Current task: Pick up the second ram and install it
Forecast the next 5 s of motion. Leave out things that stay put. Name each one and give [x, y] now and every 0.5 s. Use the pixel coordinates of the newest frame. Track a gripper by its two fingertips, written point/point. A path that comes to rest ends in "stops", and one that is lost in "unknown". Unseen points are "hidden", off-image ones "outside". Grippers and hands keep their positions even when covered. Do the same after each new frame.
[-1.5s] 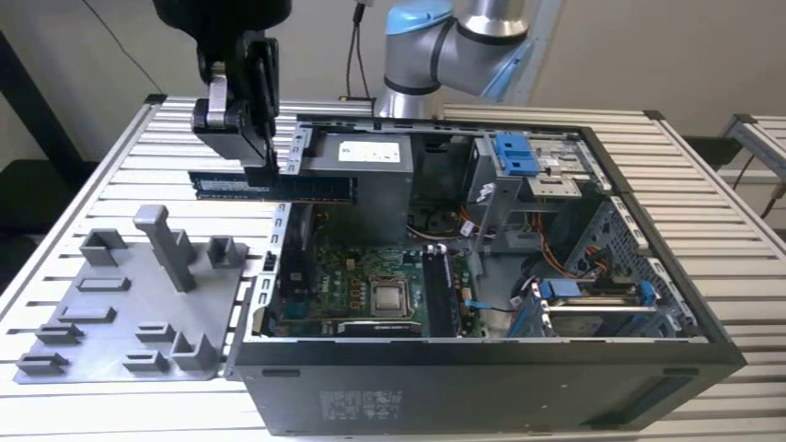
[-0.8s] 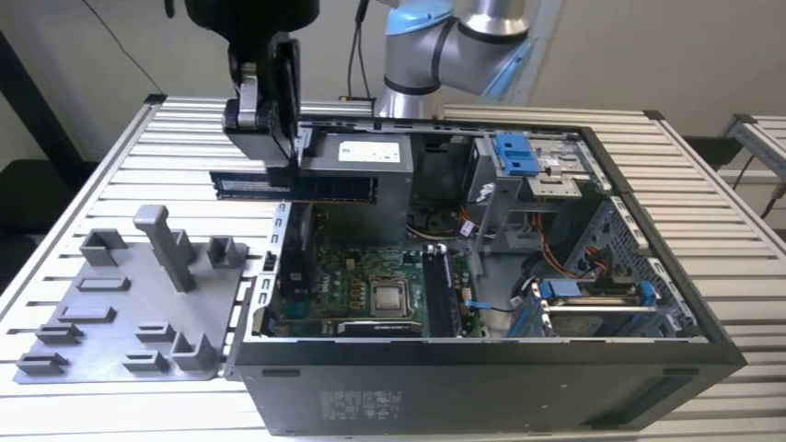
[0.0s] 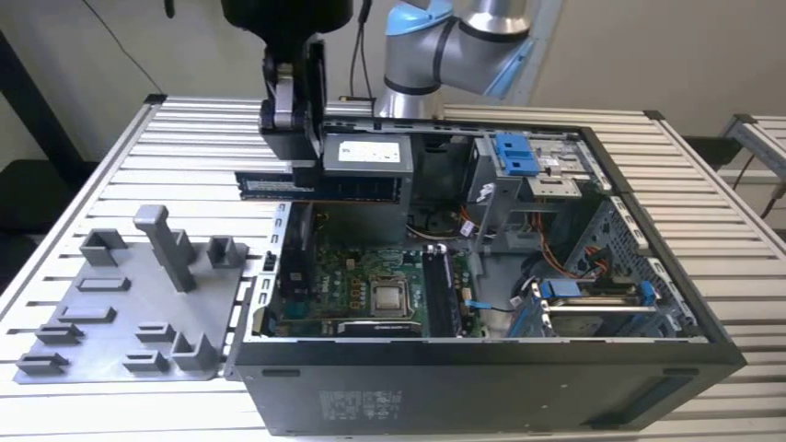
blue RAM stick: [318, 188] [331, 188] [344, 188] [356, 188] [370, 188] [383, 188] [394, 188] [405, 189] [417, 189] [429, 189] [442, 189]
gripper: [309, 183]/[309, 185] [323, 183]/[323, 185] [337, 182]/[337, 185] [350, 182]/[350, 185] [363, 182]/[363, 185] [375, 182]/[375, 184] [387, 182]/[387, 184] [398, 182]/[398, 184] [409, 182]/[409, 184] [421, 182]/[422, 184] [436, 181]/[436, 184]

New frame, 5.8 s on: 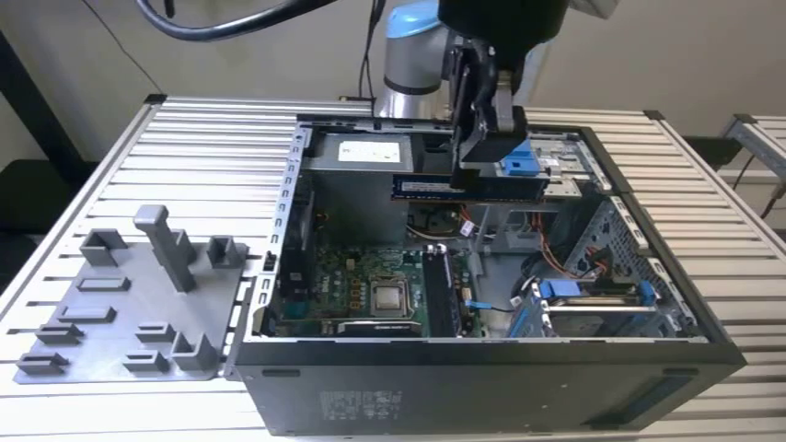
blue RAM stick: [469, 189] [484, 189] [493, 189] [497, 189] [496, 184] [494, 179] [492, 172] [487, 161] [483, 150] [480, 143] [478, 136]
gripper: [462, 181]/[463, 183] [477, 181]/[478, 183] [489, 181]/[490, 183] [490, 181]/[491, 183] [490, 181]/[491, 183] [488, 175]/[489, 177] [484, 164]/[485, 166] [479, 152]/[480, 154] [475, 141]/[476, 143] [471, 132]/[472, 134] [468, 123]/[468, 125]

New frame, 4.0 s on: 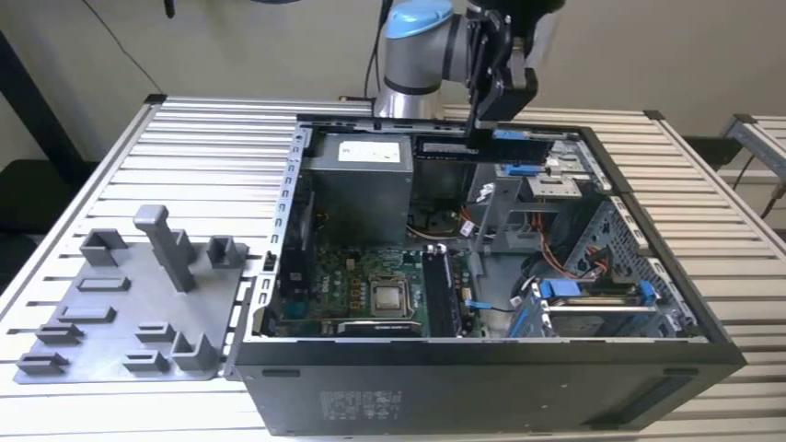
blue RAM stick: [483, 150] [480, 143] [478, 136] [475, 129] stops
gripper: [475, 141]/[476, 143] [471, 132]/[472, 134] [468, 123]/[468, 125] [465, 116]/[465, 118] stops

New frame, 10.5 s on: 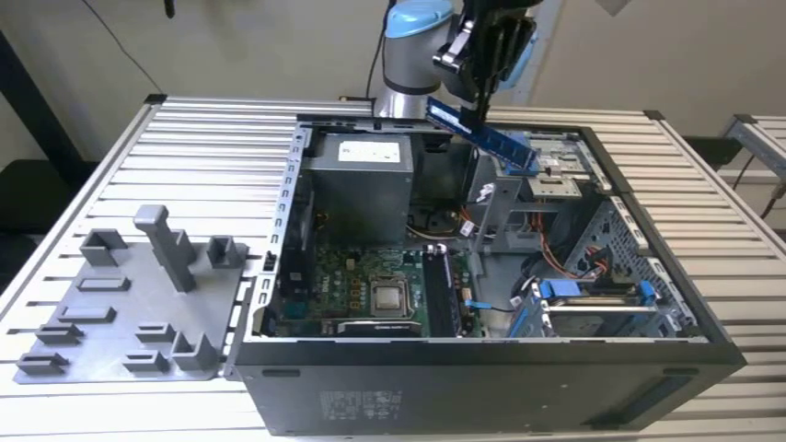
gripper: [471, 122]/[469, 123] [472, 123]/[470, 124] [473, 125]/[471, 126] [473, 126]/[471, 127] [474, 127]/[472, 128] [474, 127]/[472, 128] [475, 128]/[472, 129] [475, 130]/[473, 131] [476, 133]/[473, 133] stops

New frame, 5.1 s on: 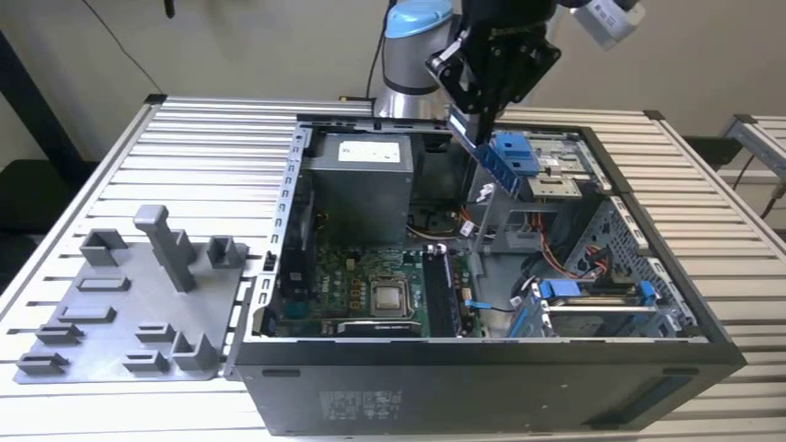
blue RAM stick: [481, 151] [481, 153] [480, 156] [479, 158] [478, 161] [477, 163] [476, 165] [475, 167] stops
gripper: [477, 137]/[475, 138] [476, 139]/[473, 140] [476, 142]/[473, 143] [476, 145]/[473, 145] [475, 147]/[473, 148] [475, 150]/[472, 150] [475, 152]/[472, 152] stops

